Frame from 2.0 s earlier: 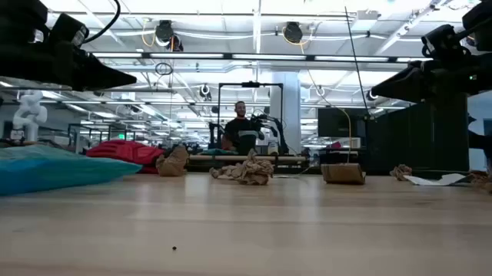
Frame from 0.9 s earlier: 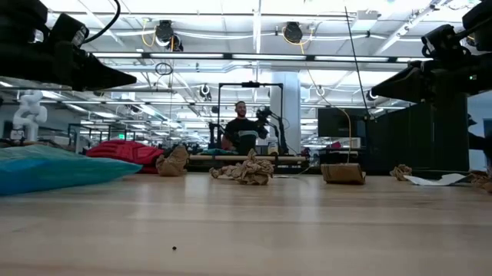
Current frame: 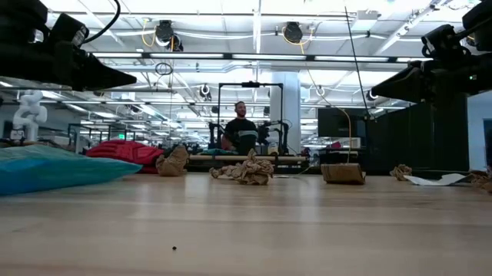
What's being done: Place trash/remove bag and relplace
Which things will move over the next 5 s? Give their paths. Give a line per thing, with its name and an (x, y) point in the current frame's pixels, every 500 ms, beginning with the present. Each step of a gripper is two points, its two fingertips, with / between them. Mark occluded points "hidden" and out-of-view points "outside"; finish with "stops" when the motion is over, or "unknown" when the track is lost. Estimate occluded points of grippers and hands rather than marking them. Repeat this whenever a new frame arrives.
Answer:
brown cardboard piece: (343, 173) (343, 173) (343, 173) (343, 173) (343, 173) (343, 173) (343, 173) (339, 169) (330, 90) hidden hidden
robot's right gripper: (369, 94)/(369, 94) (369, 94)/(369, 94) (369, 76)/(369, 76) (384, 9)/(384, 9) (349, 54)/(349, 55) (345, 103)/(345, 111) (340, 157)/(342, 158) (339, 184)/(340, 183) (323, 102)/(323, 102) outside outside

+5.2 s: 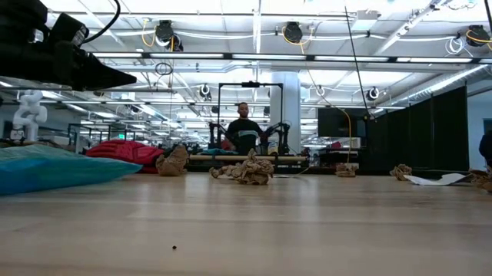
black trash bin with liner: hidden hidden hidden hidden (452, 110) (422, 107) (419, 107) (410, 106) (401, 106) (394, 105) (394, 105)
brown paper wad: (170, 166) (170, 166) (170, 166) (170, 166) (170, 166) (170, 166) (172, 161) (181, 136) (190, 112) (197, 93) hidden
robot's left gripper: (136, 83)/(136, 83) (136, 83)/(136, 83) (138, 68)/(138, 68) (140, 47)/(140, 47) (167, 84)/(167, 84) (165, 130)/(164, 133) (163, 153)/(163, 162) (176, 163)/(176, 164) (187, 115)/(187, 115) (200, 74)/(200, 74) outside
robot's right gripper: outside outside outside outside (354, 15)/(354, 15) (317, 24)/(317, 26) (317, 19)/(315, 29) (302, 5)/(300, 17) outside outside/(312, 3) outside

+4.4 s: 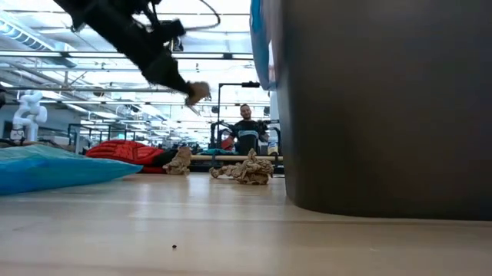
crumpled brown paper: (178, 162) (178, 162) (178, 162) (178, 162) (178, 162) (178, 162) (178, 162) (178, 162) (213, 85) hidden hidden
robot's left gripper: (192, 91)/(192, 91) outside outside outside (207, 66)/(208, 69) (189, 121)/(189, 122) (181, 144)/(185, 147) (187, 151)/(187, 151) (220, 74)/(220, 74) outside outside
robot's right gripper: (312, 13)/(309, 23) outside outside outside outside outside outside outside outside outside/(341, 1) (351, 4)/(349, 10)

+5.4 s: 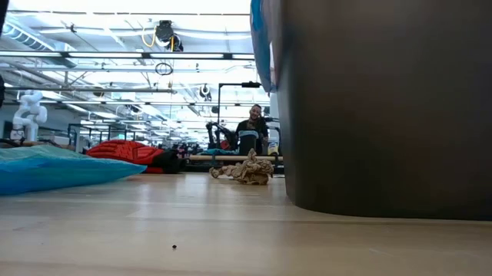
black trash bin with liner: (394, 105) (394, 105) (355, 103) (310, 103) (340, 102) (295, 103) (282, 103) (282, 103) (282, 103) (260, 104) (253, 104)
large brown paper wad: hidden hidden (484, 181) (484, 181) (484, 181) (484, 181) (484, 181) (481, 179) (396, 173) (375, 172) (375, 167)
robot's left gripper: outside outside (202, 11)/(202, 11) (179, 25)/(179, 25) (178, 21)/(178, 21) (172, 24)/(172, 24) (158, 22)/(158, 22) stops
robot's right gripper: (402, 6)/(399, 12) (482, 8)/(482, 8) (408, 37)/(408, 37) (436, 69)/(435, 71) (466, 88)/(457, 99) (384, 26)/(376, 52) (471, 40)/(457, 60) outside outside (395, 128)/(398, 135) (364, 145)/(371, 155)

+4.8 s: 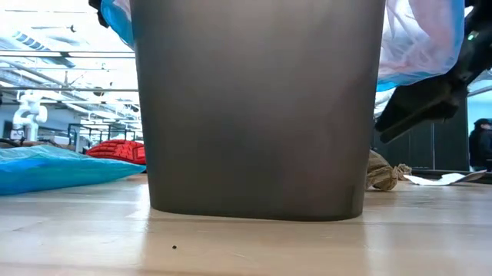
black trash bin with liner: (258, 104) (247, 104) (238, 103) stops
large brown paper wad: (375, 172) (375, 160) (374, 151) hidden hidden hidden hidden hidden hidden hidden hidden
small brown paper ball: (401, 172) (401, 172) (401, 172) (401, 172) (401, 172) (401, 172) (401, 172) (401, 172) (401, 172) (401, 172) (416, 171)
robot's left gripper: (156, 21)/(156, 21) (155, 23)/(155, 23) (157, 20)/(157, 20) (160, 12)/(160, 12) (168, 5)/(168, 5) (181, 17)/(181, 17) (176, 64)/(176, 64) (192, 82)/(192, 82) stops
robot's right gripper: (372, 135)/(378, 144) (361, 175)/(367, 179) (350, 132)/(350, 132) (325, 15)/(325, 15) outside outside outside/(321, 8) (325, 47)/(335, 51) (390, 143)/(398, 139) (393, 164)/(403, 160) (406, 174)/(407, 174)

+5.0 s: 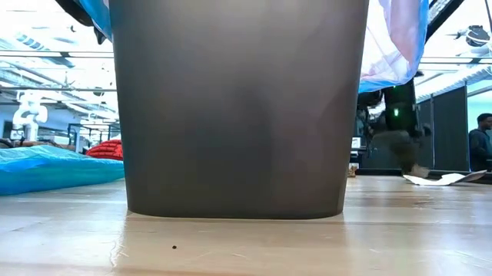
robot's left gripper: (194, 81)/(194, 81) (199, 75)/(199, 75) (201, 69)/(201, 69) (188, 90)/(190, 89) (190, 111)/(190, 110) (206, 141)/(205, 142) (221, 162)/(219, 164) (223, 176)/(223, 176) (206, 130)/(206, 130) (194, 47)/(194, 47) outside
robot's right gripper: (406, 174)/(407, 174) (337, 59)/(337, 59) outside/(277, 0) outside outside outside (260, 3)/(268, 24) (280, 49)/(290, 56) (280, 84)/(286, 88) (284, 78)/(288, 82) (291, 80)/(294, 83)

